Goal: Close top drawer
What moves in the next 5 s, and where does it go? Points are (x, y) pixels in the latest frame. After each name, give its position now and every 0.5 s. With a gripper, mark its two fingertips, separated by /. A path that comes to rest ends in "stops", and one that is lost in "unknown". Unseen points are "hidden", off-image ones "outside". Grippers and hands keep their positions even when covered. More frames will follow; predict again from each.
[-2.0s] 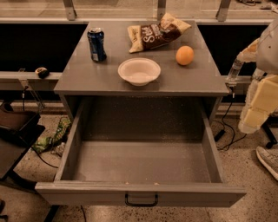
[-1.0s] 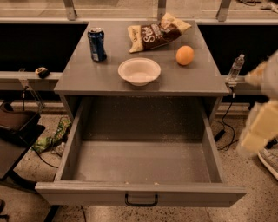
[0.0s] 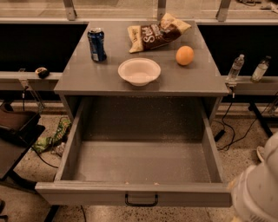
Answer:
grey top drawer with black handle: (141, 154) (141, 154) (141, 154) (141, 154) (141, 154) (141, 153) (141, 150) (141, 145) (141, 140) (141, 135) (141, 131)
white robot gripper with yellow fingers: (228, 187)/(232, 220) outside outside outside outside (181, 196)/(172, 214) (175, 190)/(167, 206) (172, 179)/(162, 193) (169, 168)/(157, 180) (165, 158)/(152, 169) (161, 150)/(149, 161)

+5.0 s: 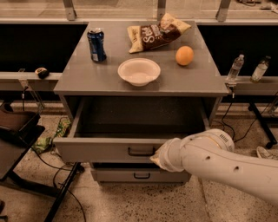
grey top drawer with black handle: (141, 131) (141, 128) (141, 126) (141, 125) (141, 125) (141, 121) (141, 120) stops
white robot gripper with yellow fingers: (161, 150)/(149, 161) (160, 143)/(148, 155) (161, 138)/(148, 152) (162, 136)/(150, 151) (163, 135)/(148, 153) (167, 129)/(146, 161) (168, 128)/(146, 160) (164, 123)/(154, 139) (163, 119)/(158, 126) (163, 120)/(158, 127) (168, 119)/(162, 127)

